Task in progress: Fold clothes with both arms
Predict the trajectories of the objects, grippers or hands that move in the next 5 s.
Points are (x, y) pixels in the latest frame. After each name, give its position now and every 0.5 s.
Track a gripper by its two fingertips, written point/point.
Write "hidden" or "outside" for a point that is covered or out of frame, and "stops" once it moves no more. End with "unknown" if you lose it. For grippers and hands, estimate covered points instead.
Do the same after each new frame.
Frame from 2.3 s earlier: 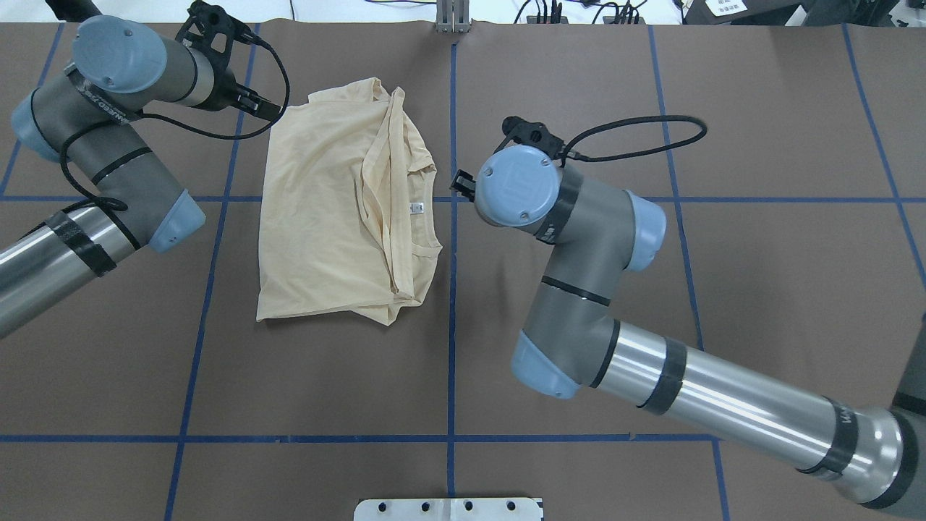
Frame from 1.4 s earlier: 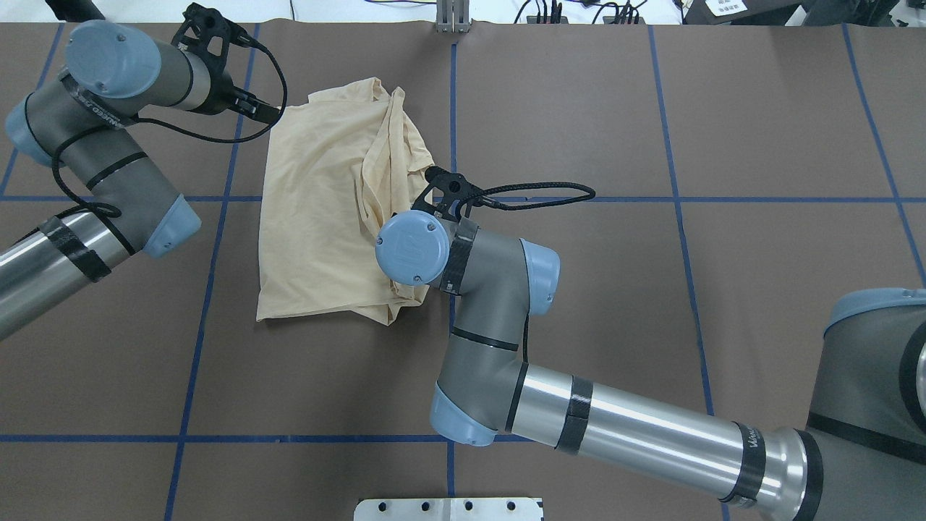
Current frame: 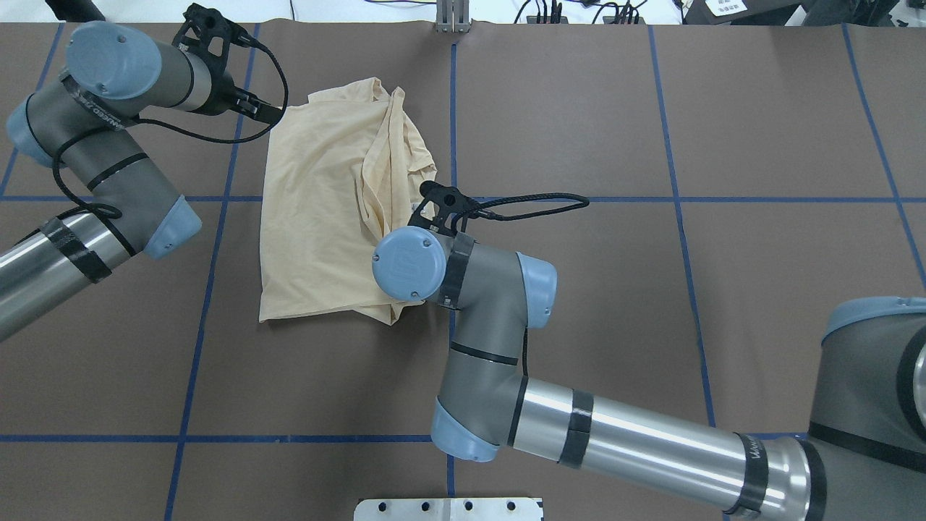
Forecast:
cream shirt: (344, 205) (393, 238) (409, 253) stops
robot's right gripper: (436, 254)/(437, 254) (495, 289)/(496, 290) (503, 303)/(514, 307) (474, 252)/(525, 265) (430, 237)/(479, 247) (432, 240)/(453, 243) (435, 241)/(443, 242) (441, 236)/(441, 236) (494, 249)/(494, 249) (497, 245)/(519, 247) (464, 256)/(518, 265)

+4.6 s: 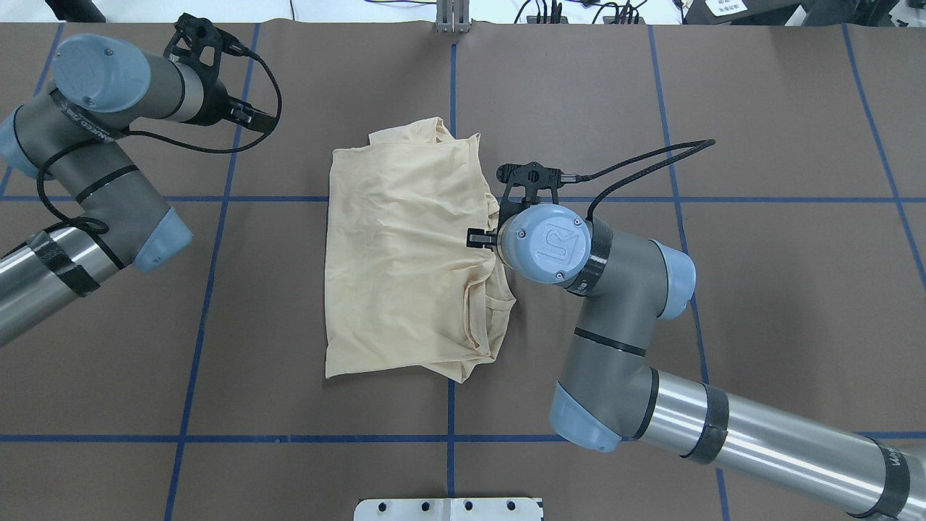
robot's left gripper: (224, 99)/(270, 122) (224, 99)/(270, 122) (224, 99)/(270, 122) (225, 100)/(271, 123) (227, 103)/(273, 126) (231, 105)/(277, 126) (244, 186)/(291, 199) (280, 292)/(329, 297) (318, 346)/(369, 347) (330, 361)/(367, 362) (327, 362)/(364, 363)
robot's right gripper: (491, 242)/(521, 245) (458, 269)/(512, 279) (457, 327)/(510, 335) (471, 334)/(524, 337) (518, 325)/(574, 325) (524, 318)/(583, 321) (520, 302)/(580, 308) (571, 305)/(629, 309) (588, 302)/(645, 306) stops

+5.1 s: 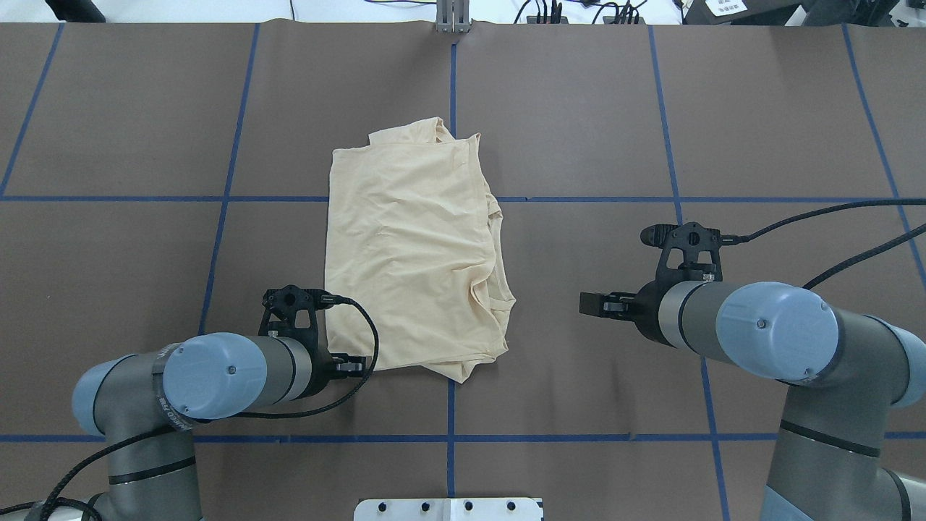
cream shirt: (414, 253) (414, 253) (414, 253) (414, 253) (414, 253) (414, 253) (414, 253) (414, 253) (414, 254) (416, 259) (437, 306)
robot's left gripper: (327, 362)/(363, 363) (326, 364)/(361, 365) (341, 364)/(347, 364) (344, 363)/(346, 363) (345, 363)/(347, 363) (346, 364)/(347, 364) (347, 363)/(348, 363) (347, 363)/(349, 363) (349, 363)/(350, 363) (352, 362)/(354, 362) (346, 380)/(348, 380)
robot's right gripper: (588, 302)/(645, 305) (589, 302)/(645, 305) (588, 302)/(645, 305) (546, 286)/(600, 296) (483, 271)/(531, 291) (469, 290)/(518, 309) (469, 301)/(514, 318) (474, 308)/(510, 321) (490, 314)/(493, 315) (497, 312)/(499, 312) (525, 341)/(527, 342)

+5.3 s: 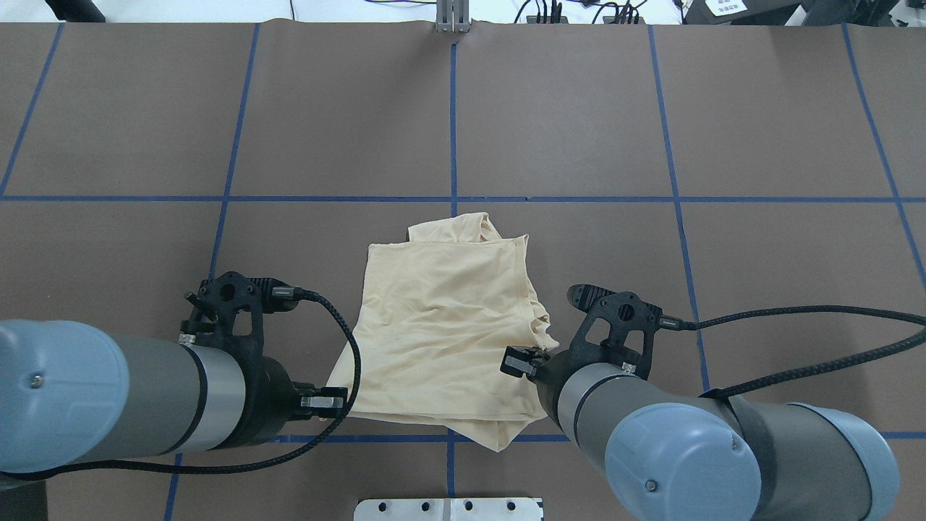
cream shirt: (449, 333) (447, 306) (446, 286) (449, 281) stops
robot's left gripper: (335, 399)/(337, 399) (360, 350)/(361, 350) (359, 265)/(361, 265) (361, 243)/(367, 243) (316, 200)/(358, 213) (288, 187)/(340, 207) stops
robot's right gripper: (534, 355)/(536, 356) (532, 312)/(534, 312) (531, 253)/(533, 254) (516, 218)/(528, 222) (478, 198)/(529, 213) (455, 268)/(495, 280) (465, 289)/(487, 296) (476, 241)/(495, 247) (489, 153)/(490, 153) (461, 161)/(489, 169) (458, 257)/(511, 269)

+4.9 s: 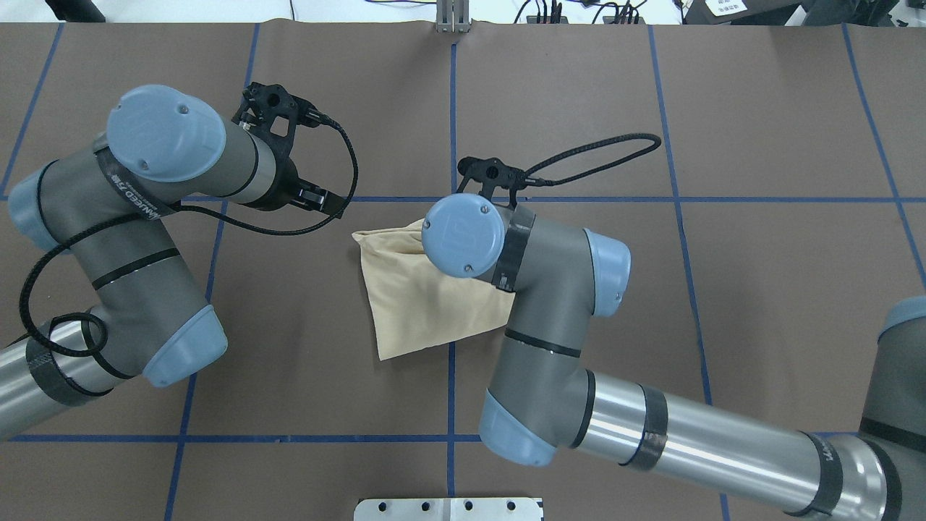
robot's left gripper: (282, 187)/(335, 208) (281, 187)/(334, 208) (281, 187)/(334, 208) (281, 187)/(335, 208) (255, 192)/(310, 215) (130, 157)/(187, 194) outside outside outside outside outside
robot's right gripper: (457, 239)/(509, 252) (466, 261)/(517, 273) (481, 218)/(509, 224) (495, 158)/(510, 161) (519, 138)/(570, 148) (724, 165)/(785, 161) outside outside outside outside outside

